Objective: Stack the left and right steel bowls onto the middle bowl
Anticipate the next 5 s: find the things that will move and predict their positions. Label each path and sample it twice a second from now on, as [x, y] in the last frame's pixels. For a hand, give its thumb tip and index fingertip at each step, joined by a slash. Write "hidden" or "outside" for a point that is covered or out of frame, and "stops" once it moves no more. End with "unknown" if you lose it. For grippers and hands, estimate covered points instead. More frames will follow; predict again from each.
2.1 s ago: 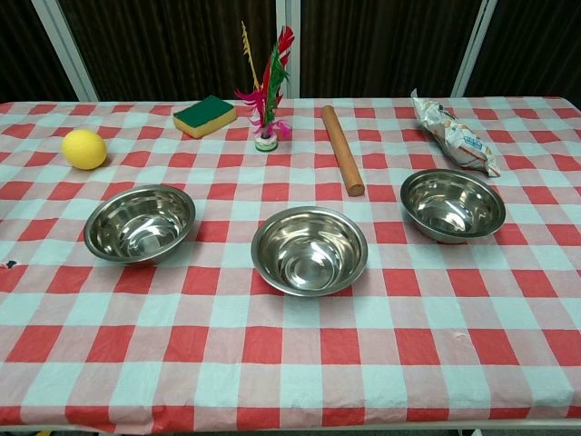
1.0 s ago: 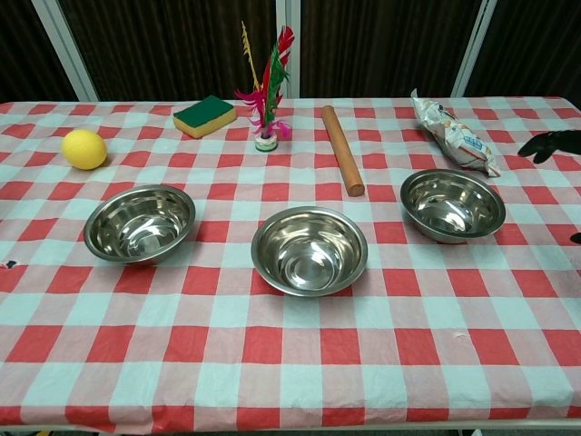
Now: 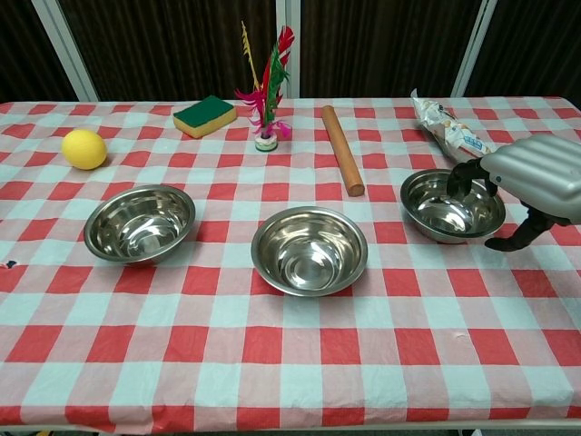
steel bowl: [452, 206] [452, 206] [452, 206] [449, 201] [441, 189] [361, 180] [312, 233] [309, 250] stops
left robot hand: outside outside outside outside outside outside outside outside outside [82, 286]/[160, 201] [100, 288]/[169, 226]
right robot hand: [487, 243]/[451, 193] [463, 249]/[434, 209] [448, 252]/[434, 224] [441, 245]/[441, 225] [434, 233]/[439, 218] [364, 235]/[371, 220] [344, 270]/[324, 240] [379, 218]/[346, 172] [484, 90]/[470, 35] [556, 38]/[554, 2] outside

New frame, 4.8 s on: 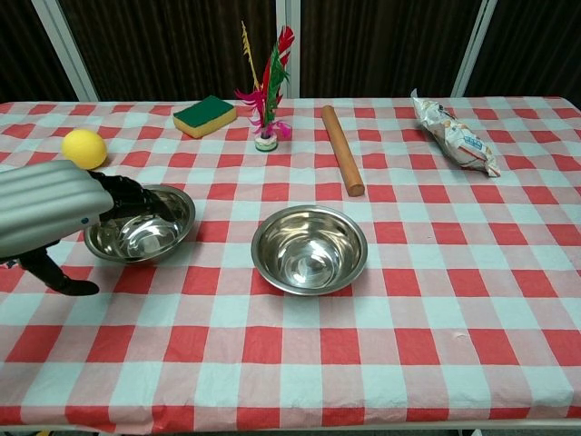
steel bowl: [140, 224] [140, 224] [140, 224] [138, 222] [138, 218] [146, 187] [191, 180] [281, 189] [289, 205] [302, 235] [308, 247]
left robot hand: [96, 289]/[172, 220] [106, 286]/[163, 236] [120, 274]/[161, 241] [133, 264]/[148, 244] [138, 261]/[131, 245] [143, 236]/[117, 213] [182, 235]/[153, 208] [269, 247]/[243, 227] [275, 259]/[251, 243] [241, 236]/[270, 204] outside

